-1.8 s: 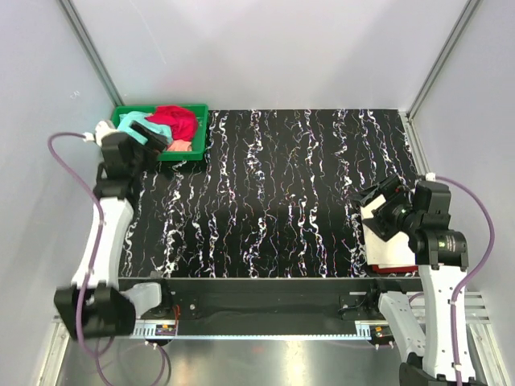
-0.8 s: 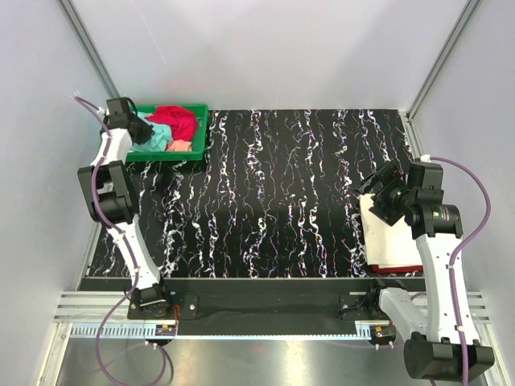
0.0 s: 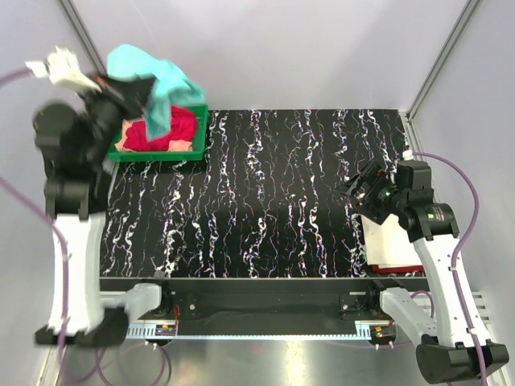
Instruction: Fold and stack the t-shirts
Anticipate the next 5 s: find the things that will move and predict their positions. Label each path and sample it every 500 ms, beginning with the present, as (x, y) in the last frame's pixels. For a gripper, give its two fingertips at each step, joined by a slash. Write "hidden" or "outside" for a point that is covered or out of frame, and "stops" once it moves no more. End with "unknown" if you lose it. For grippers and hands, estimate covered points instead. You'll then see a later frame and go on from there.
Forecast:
turquoise t-shirt: (153, 83) (224, 215) (227, 218) (227, 218) (226, 218) (226, 219) (227, 219) (207, 194) (181, 173) (187, 170) (239, 176)
robot's left gripper: (154, 76)/(154, 76) (214, 213)/(236, 210) (198, 229)/(223, 225) (203, 244)/(221, 240) (208, 223)/(228, 222) (217, 222)/(232, 222) (226, 219)/(226, 219) (182, 149)/(182, 149) (107, 134)/(107, 134) (97, 127)/(97, 127) (263, 187)/(263, 187)
robot's right gripper: (337, 189)/(356, 207) (302, 206)/(322, 218) (241, 222)/(257, 227) (249, 222)/(262, 224) (248, 220)/(256, 220) (249, 220)/(254, 220) (253, 220)/(253, 220) (259, 188)/(259, 188) (267, 120)/(267, 120) (218, 63)/(218, 63) (311, 91)/(311, 91)

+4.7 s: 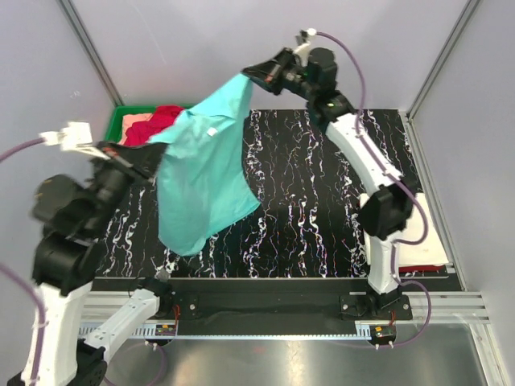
turquoise t-shirt: (203, 167) (273, 183) (281, 198) (283, 203) (283, 203) (283, 203) (283, 203) (283, 203) (283, 203) (283, 203) (287, 197)
robot's left gripper: (167, 140)/(167, 140) (308, 224)/(308, 224) (269, 197)/(284, 200) (184, 204)/(195, 196) (183, 214)/(195, 208) (185, 209)/(194, 206) (188, 205)/(194, 203) (189, 207)/(195, 205) (192, 208)/(192, 208) (191, 209)/(191, 209) (188, 202)/(188, 202)
robot's right gripper: (245, 71)/(245, 71) (330, 123)/(330, 123) (334, 167)/(347, 175) (328, 222)/(341, 227) (332, 231)/(343, 237) (336, 229)/(346, 235) (343, 232)/(350, 238) (340, 232)/(348, 238) (341, 231)/(347, 235) (341, 230)/(344, 232) (346, 216)/(346, 216)

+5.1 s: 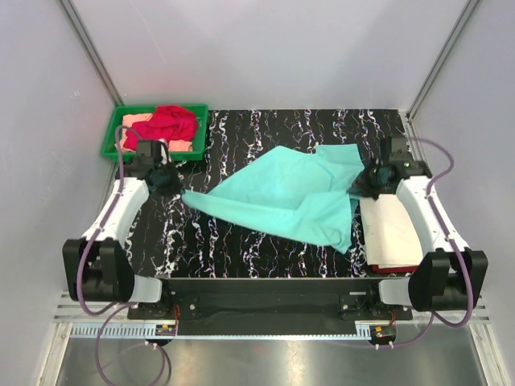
turquoise t-shirt: (288, 195) (290, 133) (290, 68) (298, 146) (272, 205) (267, 216) stops
robot's left gripper: (183, 190)/(183, 190) (173, 86)/(173, 86) (159, 22)/(159, 22) (187, 179)/(187, 179) (164, 221)/(164, 221) (173, 225)/(173, 225) (178, 217)/(178, 217) (179, 212)/(179, 212) stops
robot's right gripper: (349, 192)/(349, 192) (378, 42)/(378, 42) outside (355, 193)/(355, 193) (345, 255)/(345, 255) (342, 256)/(342, 256) (344, 241)/(344, 241) (345, 228)/(345, 228) (343, 221)/(343, 221) (341, 218)/(341, 218) (341, 213)/(341, 213)

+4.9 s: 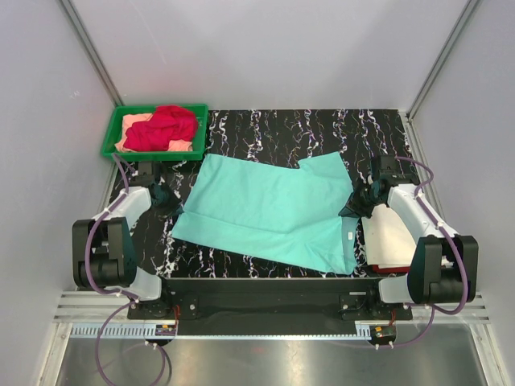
robot's left gripper: (181, 211)/(181, 211) (182, 211)/(182, 211) (183, 213)/(183, 213) (171, 207)/(189, 194) (208, 228)/(212, 226) (212, 230)/(215, 228) (213, 230)/(216, 228) (214, 231)/(217, 230) stops
robot's right gripper: (341, 214)/(341, 214) (340, 213)/(340, 213) (340, 214)/(340, 214) (339, 215)/(339, 215) (331, 214)/(331, 214) (320, 252)/(320, 252) (324, 254)/(324, 254) (318, 221)/(318, 221) (333, 233)/(333, 233) (329, 209)/(346, 215) (301, 221)/(312, 223)

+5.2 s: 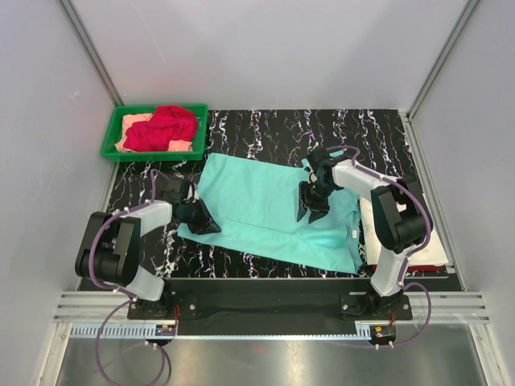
robot's left gripper: (218, 230)/(220, 229) (219, 230)/(221, 229) (219, 230)/(221, 229) (219, 230)/(220, 229) (219, 225)/(222, 223) (247, 228)/(255, 227) (280, 237)/(288, 237) (283, 243)/(291, 243) (285, 244)/(292, 243) (287, 220)/(301, 222) (292, 218)/(304, 220)
robot's right gripper: (299, 220)/(309, 222) (303, 226)/(308, 226) (308, 224)/(308, 224) (302, 215)/(302, 215) (314, 209)/(330, 211) (325, 214)/(344, 220) (322, 213)/(335, 220) (329, 205)/(329, 205) (343, 227)/(343, 227) (339, 214)/(350, 221) (335, 217)/(347, 224)

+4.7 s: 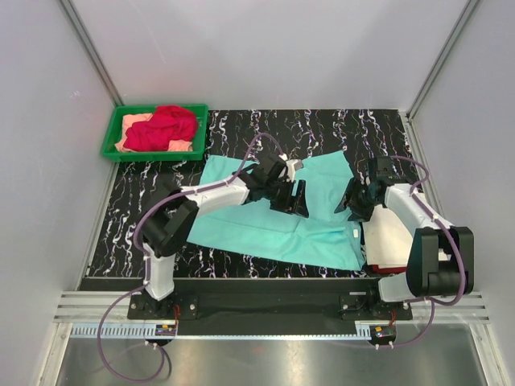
robot's left gripper: (293, 213)/(308, 215) (294, 218)/(304, 220) (303, 219)/(304, 219) (298, 219)/(298, 219) (298, 220)/(298, 220) (278, 209)/(293, 213) (225, 211)/(240, 212) (205, 212)/(220, 206) (195, 200)/(215, 195) (192, 171)/(203, 170) (184, 168)/(197, 165)
robot's right gripper: (336, 212)/(348, 219) (335, 219)/(347, 226) (336, 219)/(339, 221) (337, 212)/(337, 212) (335, 211)/(335, 211) (345, 209)/(357, 216) (293, 219)/(313, 224) (285, 225)/(304, 228) (285, 186)/(307, 191) (312, 150)/(327, 154) (318, 143)/(333, 145)

